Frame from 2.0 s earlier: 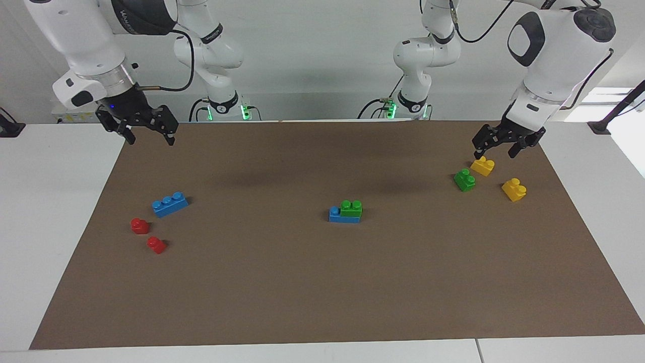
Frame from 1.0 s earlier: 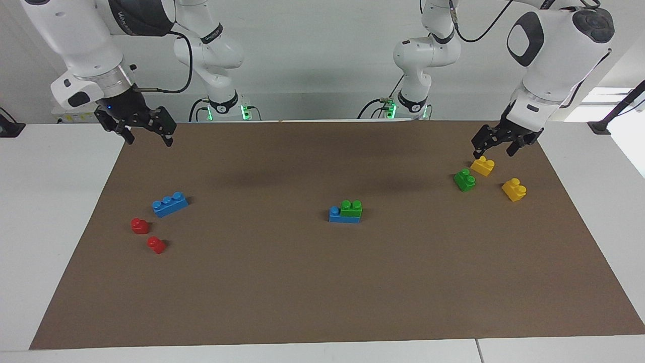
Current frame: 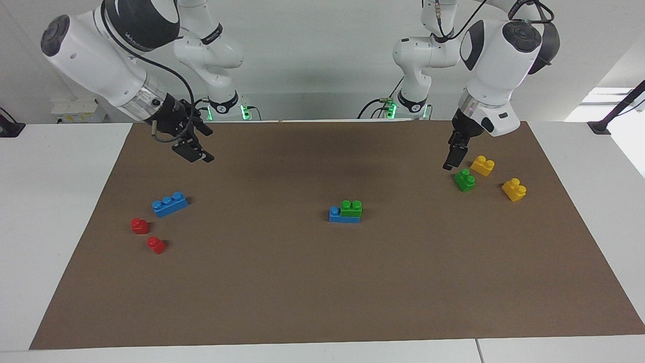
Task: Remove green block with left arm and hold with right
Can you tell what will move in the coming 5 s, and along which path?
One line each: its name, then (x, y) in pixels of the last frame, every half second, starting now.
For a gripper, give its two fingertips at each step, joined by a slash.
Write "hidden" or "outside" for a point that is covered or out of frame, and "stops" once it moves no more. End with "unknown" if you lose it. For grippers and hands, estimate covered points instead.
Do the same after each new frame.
robot's left gripper: (449, 168)/(454, 145) (426, 171)/(423, 147) (408, 180)/(401, 156) (389, 189)/(381, 166) (381, 197)/(373, 174) (370, 205)/(361, 182) (361, 214)/(352, 190) (360, 218)/(350, 194) stops
robot's right gripper: (209, 135)/(210, 159) (241, 160)/(242, 186) (274, 175)/(275, 200) (293, 185)/(294, 209) (306, 197)/(307, 222) (320, 202)/(321, 225) (330, 206)/(331, 228) (331, 205)/(332, 227) (337, 204)/(338, 225) (335, 204)/(336, 225) (335, 210)/(334, 226)

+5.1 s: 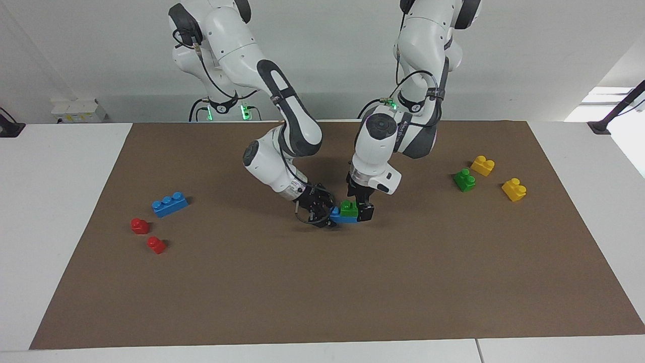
green block: (351, 209) (350, 210) (352, 208) (357, 203) (379, 189) (421, 188) (450, 189) (462, 193) (464, 209) (471, 212) (474, 214)
long blue block: (345, 216) (346, 218) (349, 217) (353, 216) (354, 216) (345, 219) (303, 223) (248, 227) (206, 226) (198, 225) (198, 226)
robot's left gripper: (361, 221)/(351, 198) (361, 221)/(351, 198) (357, 217)/(353, 207) (361, 213)/(357, 204) (391, 191)/(386, 182) (429, 195)/(426, 186) (461, 196)/(461, 187) (461, 205)/(463, 197) (462, 215)/(464, 208) (475, 217)/(476, 210) (476, 221)/(477, 214)
robot's right gripper: (335, 212)/(335, 225) (337, 215)/(337, 223) (339, 215)/(339, 223) (343, 214)/(343, 221) (344, 214)/(343, 221) (335, 219)/(336, 227) (267, 225)/(267, 234) (220, 225)/(218, 235) (201, 225)/(200, 234) (191, 223)/(190, 233) (192, 224)/(190, 233)

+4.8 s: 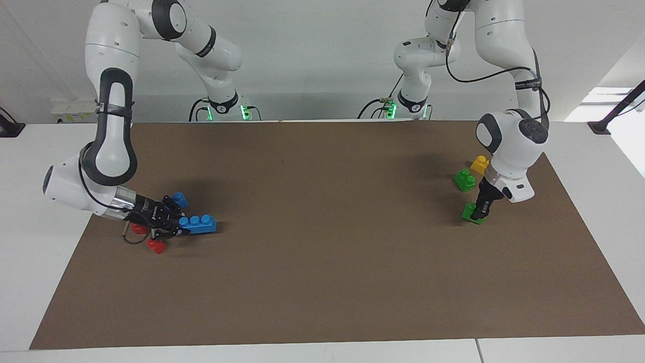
robot's left gripper: (475, 219)/(477, 212) (478, 225)/(479, 218) (474, 231)/(478, 211) (482, 218)/(486, 198) (490, 195)/(501, 176) (487, 169)/(514, 161) (486, 152)/(516, 147) (486, 138)/(517, 135) (486, 131)/(518, 129) stops
robot's right gripper: (191, 223)/(190, 233) (194, 227)/(192, 236) (195, 228)/(193, 237) (195, 225)/(192, 242) (187, 226)/(181, 249) (165, 214)/(165, 237) (153, 193)/(175, 206) (135, 156)/(169, 160) (126, 132)/(165, 132) stops

